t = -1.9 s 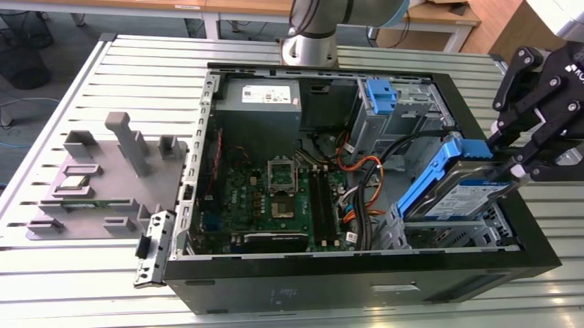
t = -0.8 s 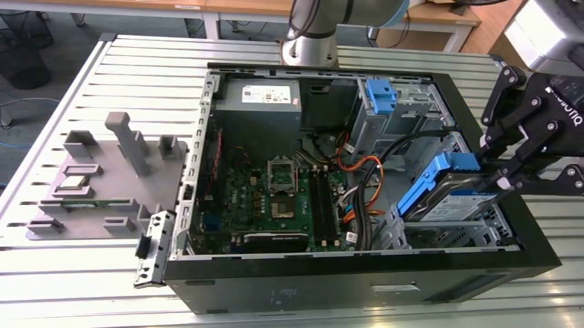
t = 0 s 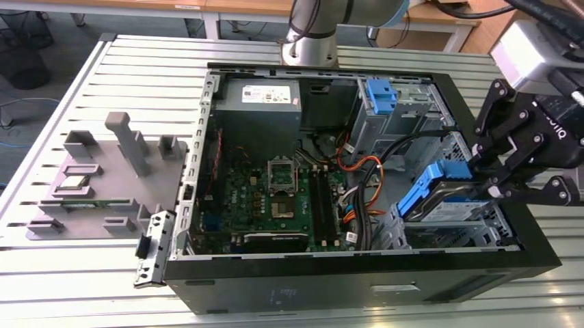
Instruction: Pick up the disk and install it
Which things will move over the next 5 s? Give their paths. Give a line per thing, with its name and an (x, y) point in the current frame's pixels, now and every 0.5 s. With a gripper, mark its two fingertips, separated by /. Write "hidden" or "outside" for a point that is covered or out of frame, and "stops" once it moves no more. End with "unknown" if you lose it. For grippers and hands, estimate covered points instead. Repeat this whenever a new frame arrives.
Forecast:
hard disk in blue caddy: (443, 204) (440, 207) (434, 213) (427, 221) (421, 226) stops
gripper: (470, 173)/(478, 193) (467, 177)/(475, 196) (467, 177)/(475, 196) (466, 174)/(476, 199) (465, 174)/(476, 199) (464, 176)/(474, 201) (461, 176)/(471, 201) stops

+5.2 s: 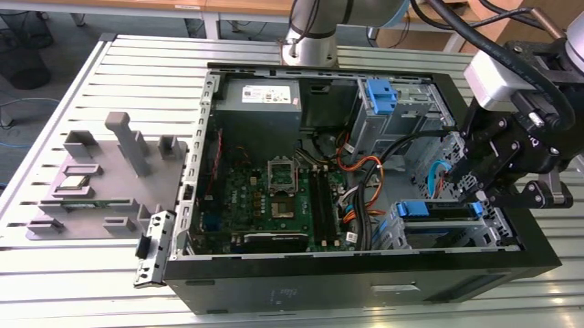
gripper: (459, 172)/(469, 197) (458, 171)/(468, 196) (458, 170)/(468, 195) (458, 170)/(468, 194) (458, 170)/(468, 194) (457, 168)/(467, 192) (456, 165)/(466, 188) (456, 163)/(465, 186) (456, 162)/(466, 185) (458, 161)/(468, 183) (460, 161)/(470, 183)

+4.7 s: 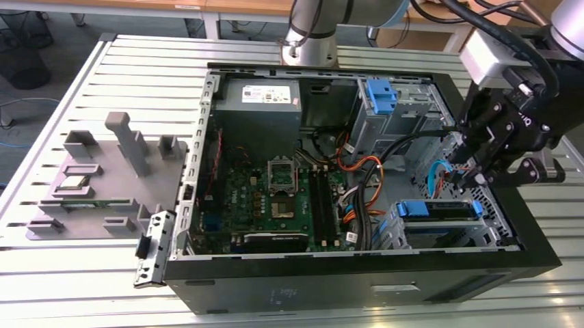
gripper: (459, 161)/(469, 183) (461, 161)/(471, 183) (461, 162)/(471, 184) (460, 163)/(471, 185) (459, 166)/(470, 187) (459, 167)/(469, 189) (459, 167)/(469, 189) (459, 167)/(469, 189) (460, 170)/(467, 186) (462, 176)/(464, 180) (462, 176)/(464, 180)

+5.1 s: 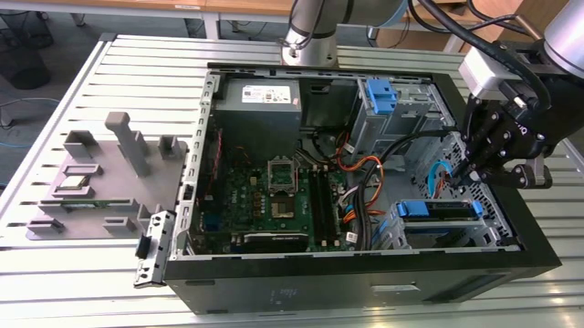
gripper: (462, 176)/(464, 180) (462, 176)/(464, 181) (463, 179)/(465, 183) (464, 181)/(466, 186) (465, 184)/(467, 189) (463, 186)/(465, 191) (462, 189)/(464, 193) (461, 190)/(463, 194) (463, 190)/(465, 195) (460, 191)/(462, 195) (455, 193)/(457, 197)

